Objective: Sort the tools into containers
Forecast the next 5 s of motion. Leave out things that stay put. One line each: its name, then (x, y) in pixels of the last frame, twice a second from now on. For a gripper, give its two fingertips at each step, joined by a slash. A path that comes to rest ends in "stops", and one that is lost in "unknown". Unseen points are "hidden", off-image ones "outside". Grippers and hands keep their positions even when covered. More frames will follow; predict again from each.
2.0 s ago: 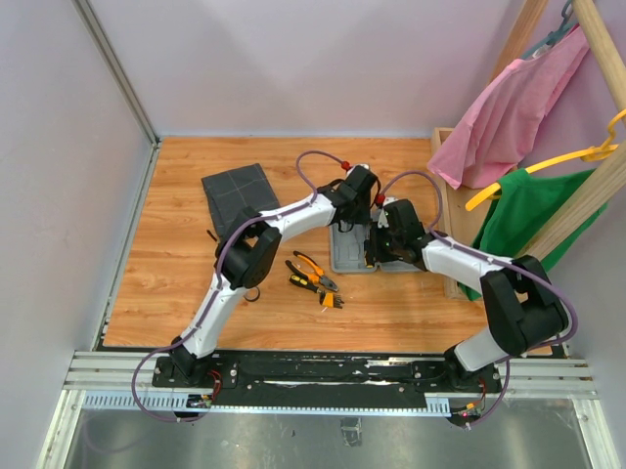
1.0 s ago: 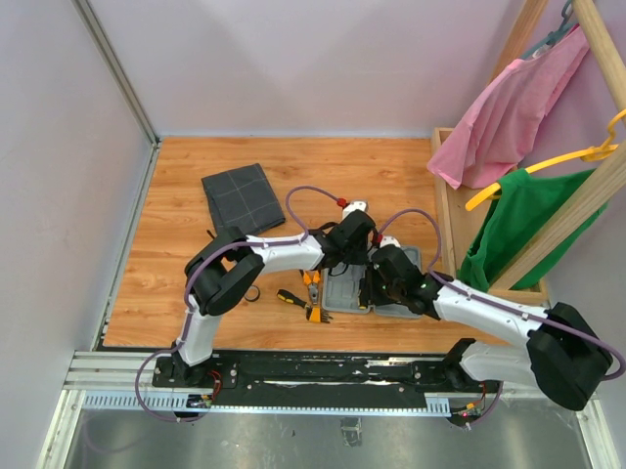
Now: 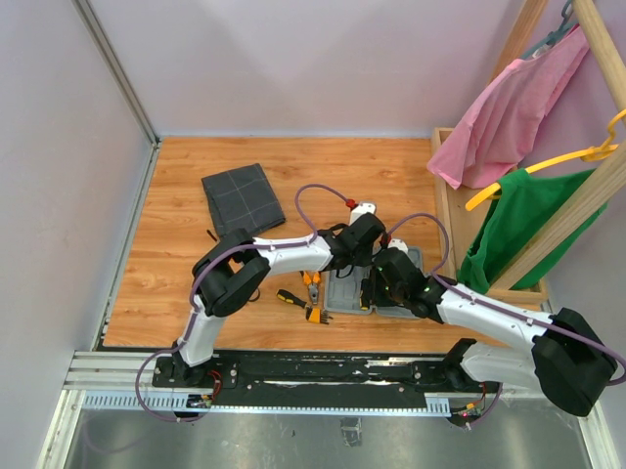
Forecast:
grey tool case: (373, 281) (376, 281) (373, 280) (358, 289) (352, 293) (352, 294) (352, 294) (352, 294) (354, 292) stops
black and yellow screwdriver: (366, 282) (368, 281) (366, 281) (349, 290) (343, 294) (343, 294) (343, 294) (343, 294) (344, 292) stops
black and yellow screwdriver: (301, 303) (301, 303) (301, 303) (294, 315) (291, 321) stops
orange-handled pliers: (311, 278) (311, 278) (311, 278) (300, 277) stops
hex key set in orange holder: (318, 316) (318, 316) (318, 316) (311, 325) (308, 329) stops
robot's left gripper: (361, 264)/(362, 264) (365, 264)/(365, 264) (362, 261)/(362, 261) (345, 264)/(347, 264) (343, 261)/(352, 264) (317, 268)/(325, 270) (326, 290)/(335, 293) (332, 309)/(341, 312) (336, 309)/(343, 311) (336, 308)/(342, 309) (334, 307)/(339, 308)

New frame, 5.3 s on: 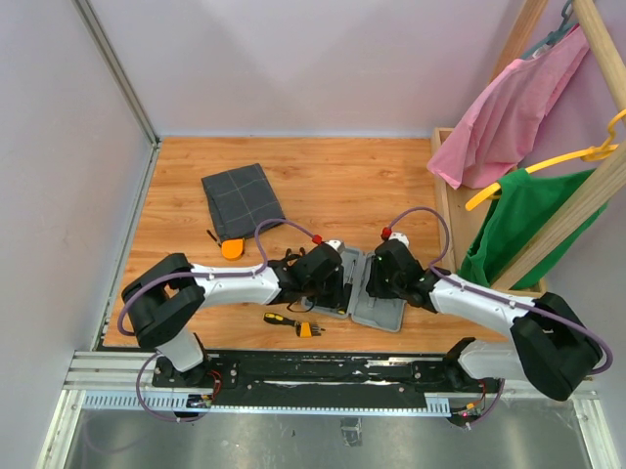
black and yellow screwdriver: (291, 322) (291, 322) (291, 322) (291, 322) (291, 322) (292, 321) (295, 313) (294, 309) (293, 306) (281, 297) (271, 283)
robot's left gripper: (339, 303)/(345, 303) (326, 278)/(339, 281) (276, 277)/(293, 276) (258, 323)/(287, 312) (259, 325)/(285, 309) (272, 319)/(296, 303) (278, 309)/(297, 297) (279, 299)/(293, 290) (281, 294)/(288, 290) (264, 284)/(270, 279) (256, 262)/(263, 258)
robot's right gripper: (368, 287)/(376, 287) (367, 279)/(378, 277) (368, 270)/(382, 267) (371, 277)/(385, 274) (372, 281)/(386, 278) (373, 283)/(387, 280) (373, 284)/(387, 281) (373, 286)/(389, 283) (373, 286)/(390, 282) stops

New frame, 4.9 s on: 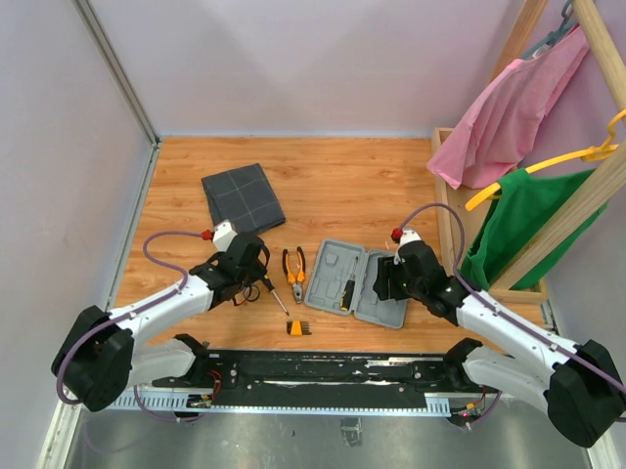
black and yellow screwdriver: (270, 287) (274, 267) (297, 265) (322, 270) (331, 271) (331, 270) (331, 263) (331, 262) (331, 263) (344, 265) (342, 272)
robot's left gripper: (255, 269)/(262, 265) (258, 241)/(265, 238) (288, 230)/(295, 230) (324, 242)/(331, 244) (329, 239)/(336, 241) (326, 237)/(340, 239) (331, 242)/(339, 242) (331, 244)/(336, 244) (333, 245)/(339, 246) (349, 249)/(355, 250) (347, 259)/(353, 260)
robot's right gripper: (375, 286)/(392, 283) (379, 280)/(398, 276) (350, 273)/(368, 262) (325, 259)/(338, 252) (321, 265)/(330, 260) (323, 263)/(326, 261) (324, 258)/(327, 257) (326, 262)/(337, 257) (356, 275)/(376, 269) (375, 293)/(397, 291) (376, 294)/(398, 292)

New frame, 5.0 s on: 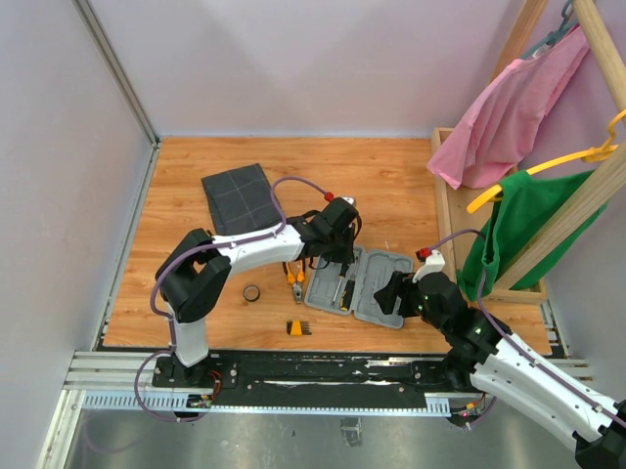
robot's left gripper: (347, 259)/(353, 260) (347, 259)/(353, 259) (345, 261)/(353, 261) (340, 260)/(356, 260) (342, 256)/(355, 257) (341, 264)/(351, 265) (343, 266)/(350, 267) (347, 263)/(352, 264) (348, 260)/(354, 260) (344, 257)/(355, 258) (342, 244)/(358, 246)
robot's right gripper: (376, 294)/(398, 292) (378, 297)/(400, 296) (378, 296)/(400, 295) (379, 298)/(402, 297) (380, 295)/(403, 294) (376, 297)/(396, 296) (367, 303)/(383, 301) (370, 306)/(384, 305) (369, 305)/(383, 304) (369, 305)/(382, 303) (371, 302)/(387, 300)

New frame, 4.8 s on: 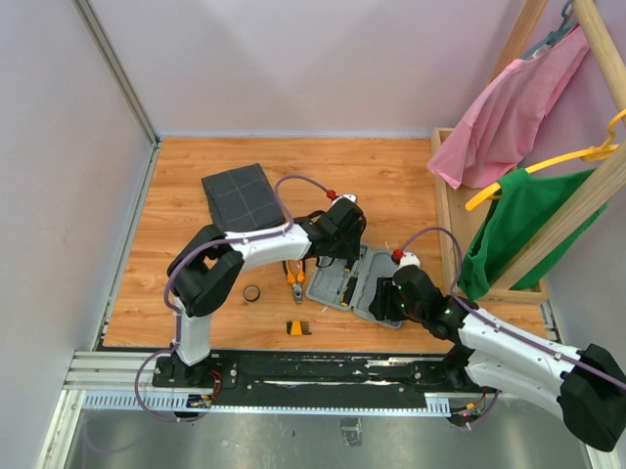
grey tool case: (360, 281) (360, 281) (360, 281) (360, 281) (360, 281) (360, 281) (360, 281) (362, 280) (365, 279) (374, 276) (375, 276)
black and yellow screwdriver: (353, 280) (353, 280) (353, 280) (353, 280) (353, 280) (353, 280) (353, 280) (354, 279) (356, 279) (365, 275) (365, 276)
robot's left gripper: (343, 252)/(359, 254) (329, 251)/(343, 253) (322, 270)/(333, 272) (324, 272)/(334, 273) (326, 274)/(336, 276) (339, 281)/(345, 282) (340, 288)/(344, 289) (341, 288)/(342, 288) (342, 291)/(342, 291) (353, 293)/(353, 293) (353, 295)/(353, 295)
robot's right gripper: (370, 307)/(386, 305) (363, 277)/(383, 275) (355, 251)/(366, 251) (349, 248)/(358, 248) (350, 252)/(357, 252) (351, 252)/(356, 252) stops

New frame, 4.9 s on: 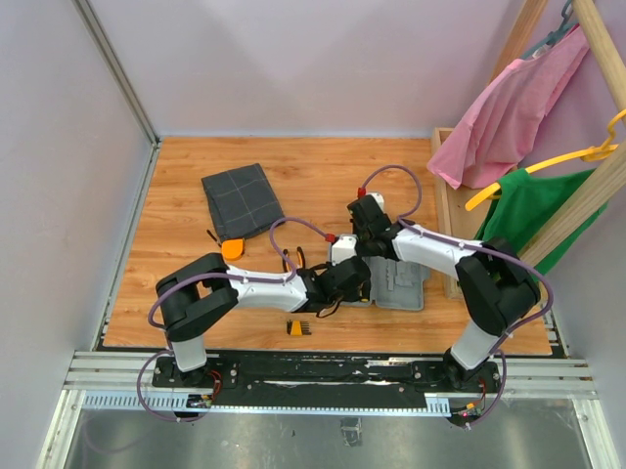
grey tool case: (376, 275) (369, 284) (364, 291) stops
black and yellow screwdriver: (366, 275) (359, 285) (355, 292) stops
black and yellow screwdriver: (357, 266) (352, 274) (348, 280) stops
robot's left gripper: (353, 294)/(353, 294) (344, 303)/(344, 303) (338, 309)/(338, 309) (338, 310)/(338, 310) (339, 311)/(339, 311) (339, 309)/(339, 309) (312, 305)/(327, 310) (281, 265)/(315, 263) (279, 269)/(313, 267) (276, 275)/(309, 272) (276, 279)/(307, 273)
robot's right gripper: (355, 251)/(360, 251) (353, 259)/(357, 259) (350, 266)/(354, 266) (351, 269)/(355, 269) (351, 269)/(355, 269) (351, 269)/(355, 269) (350, 269)/(354, 268) (349, 265)/(354, 263) (347, 258)/(358, 253) (357, 281)/(370, 274) (349, 270)/(363, 254)

